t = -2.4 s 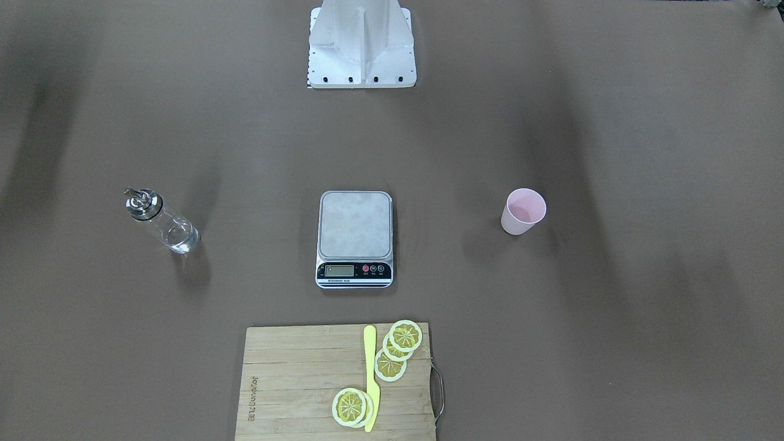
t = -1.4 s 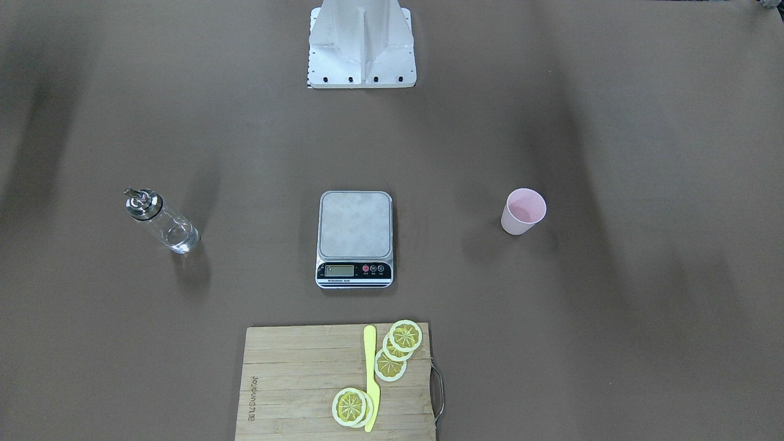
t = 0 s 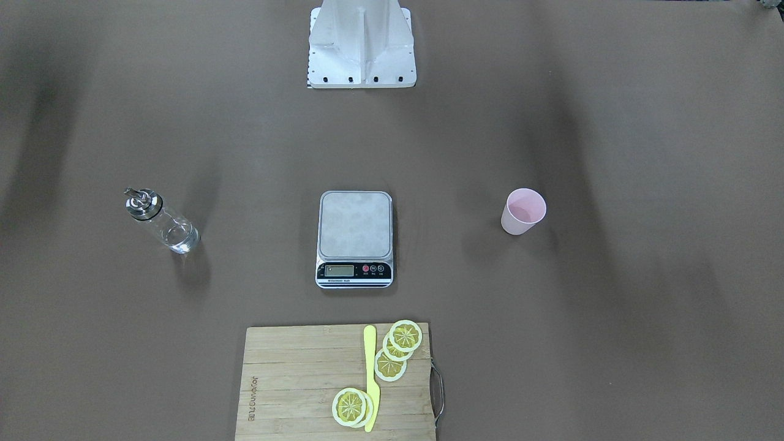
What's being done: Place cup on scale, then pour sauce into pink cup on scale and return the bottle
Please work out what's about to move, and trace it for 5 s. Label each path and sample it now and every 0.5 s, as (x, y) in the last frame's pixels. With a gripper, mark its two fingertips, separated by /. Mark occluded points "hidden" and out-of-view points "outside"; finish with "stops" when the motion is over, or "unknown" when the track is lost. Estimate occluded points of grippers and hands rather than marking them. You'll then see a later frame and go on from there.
pink plastic cup: (523, 212) (523, 212) (523, 212) (523, 212) (523, 212) (523, 212) (521, 214) (506, 212) (461, 209) (390, 208) (366, 216)
robot's left gripper: outside outside/(754, 154) (700, 193)/(658, 189) (616, 202)/(575, 202) (581, 207)/(549, 206) (556, 208)/(534, 207) (546, 209)/(539, 209) (536, 208)/(535, 208) (487, 200)/(486, 200) (412, 200)/(411, 200) (387, 205)/(386, 205)

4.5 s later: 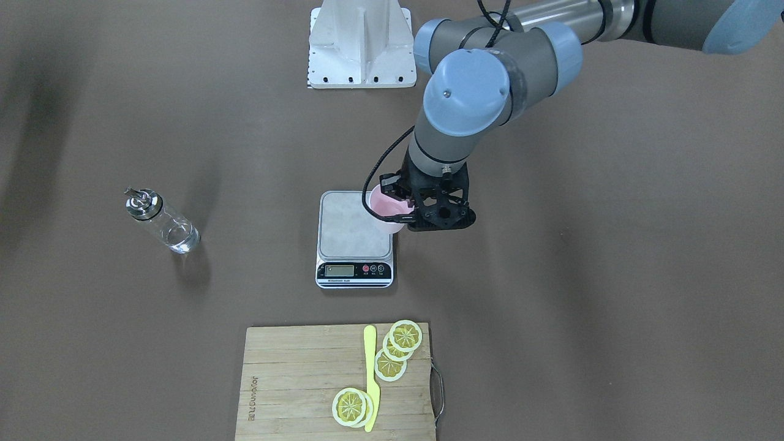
pink plastic cup: (391, 208) (366, 216) stops
robot's left gripper: (413, 200)/(412, 200) (387, 204)/(386, 205) (381, 205)/(380, 205) (381, 209)/(379, 209) (430, 197)/(386, 197) (580, 182)/(530, 176) (729, 189)/(674, 177) (781, 199)/(724, 184) outside/(738, 185) outside/(745, 186) outside/(752, 185)
robot's right gripper: outside outside outside outside outside outside (52, 161)/(12, 193) (97, 176)/(60, 212) (131, 187)/(100, 219) (146, 202)/(120, 231) (157, 207)/(132, 236)

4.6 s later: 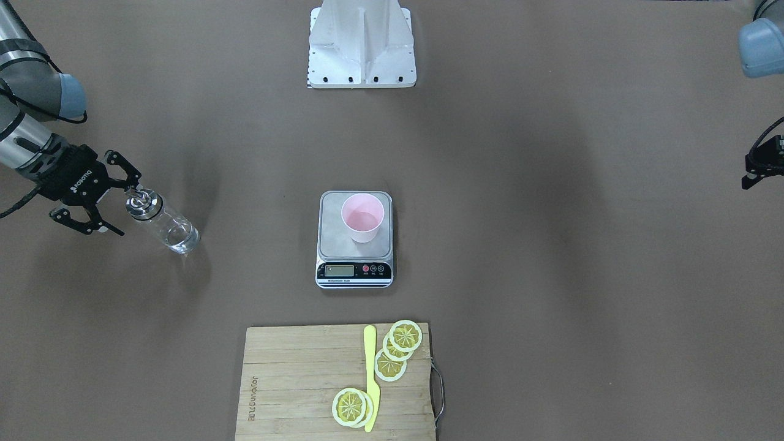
robot's left gripper: outside/(747, 186) outside/(753, 185) outside/(757, 184) outside/(760, 183) outside/(761, 181) stops
robot's right gripper: (149, 204)/(124, 233) (160, 206)/(136, 236) (169, 206)/(140, 240) (180, 204)/(148, 242) (189, 200)/(159, 237) (184, 210)/(152, 246) (194, 209)/(164, 246) (201, 208)/(172, 243) (200, 214)/(176, 244) (199, 217)/(178, 242) (206, 216)/(185, 242)

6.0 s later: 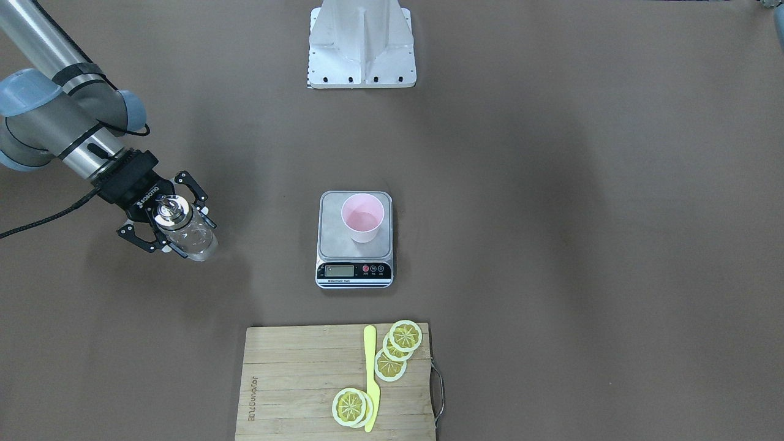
clear glass bottle with metal spout: (186, 228) (222, 212) (257, 195) (283, 186) (284, 193) (291, 199) (296, 202) (289, 203) (282, 203) stops
robot's right gripper: (214, 231)/(188, 257) (239, 233)/(216, 258) (277, 198)/(256, 223) (288, 187)/(270, 211) (285, 188)/(269, 211) (295, 195)/(280, 219) (297, 199)/(283, 224) (287, 200)/(273, 224) (275, 199)/(261, 224) (271, 199)/(258, 224) (269, 205)/(257, 230)

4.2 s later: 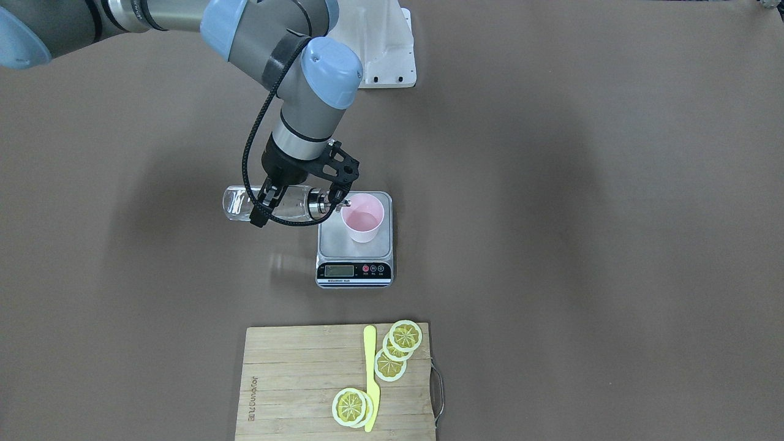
clear glass bottle with metal spout: (279, 203) (279, 207) (279, 210) (278, 211) (277, 213) (276, 214) (275, 215) (273, 214) (271, 211) (264, 212) (255, 213)
robot's right gripper: (271, 199)/(258, 224) (269, 202)/(256, 227) (268, 205)/(257, 231) (257, 209)/(248, 235) (259, 209)/(253, 235) (257, 211)/(252, 236) (254, 212)/(252, 238) (252, 214)/(250, 239) (252, 210)/(250, 234) (268, 213)/(263, 237) (256, 212)/(245, 237)

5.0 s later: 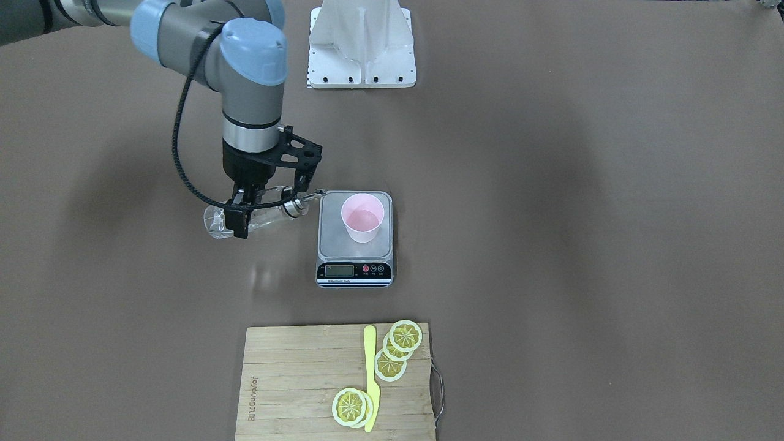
clear glass bottle with metal spout: (255, 213) (204, 197) (154, 182) (98, 172) (49, 174) (25, 169) (29, 174) (56, 188) (70, 194) (79, 196) (83, 197)
robot's right gripper: (254, 211)/(243, 236) (228, 191)/(210, 215) (190, 179)/(170, 204) (121, 171)/(98, 196) (54, 174)/(29, 200) (32, 165)/(7, 192) (44, 163)/(21, 191) (71, 178)/(49, 207) (107, 192)/(90, 221) stops

